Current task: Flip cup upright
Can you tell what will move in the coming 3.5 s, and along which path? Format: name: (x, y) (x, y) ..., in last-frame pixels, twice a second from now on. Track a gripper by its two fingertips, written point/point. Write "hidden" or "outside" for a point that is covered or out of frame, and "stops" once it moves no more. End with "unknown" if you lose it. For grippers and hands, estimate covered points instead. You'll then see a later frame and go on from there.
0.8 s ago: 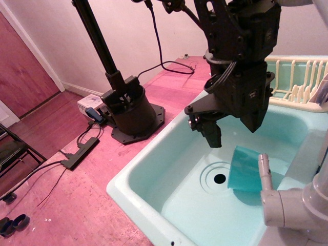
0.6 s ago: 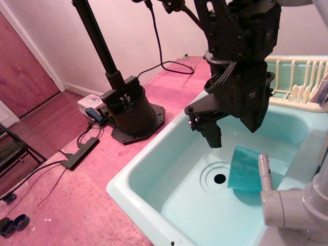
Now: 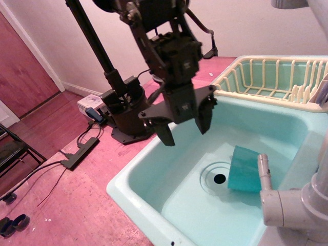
teal plastic cup: (248, 170) (248, 170) (248, 170) (248, 171) (247, 172) (240, 175) (198, 178) (192, 195)
black robot gripper: (171, 146)/(203, 134) (187, 137)/(219, 122) (199, 144)/(232, 127) (212, 152)/(245, 136) (226, 162)/(257, 147) (238, 174)/(264, 163) (208, 178)/(224, 174) (181, 174)/(202, 167)

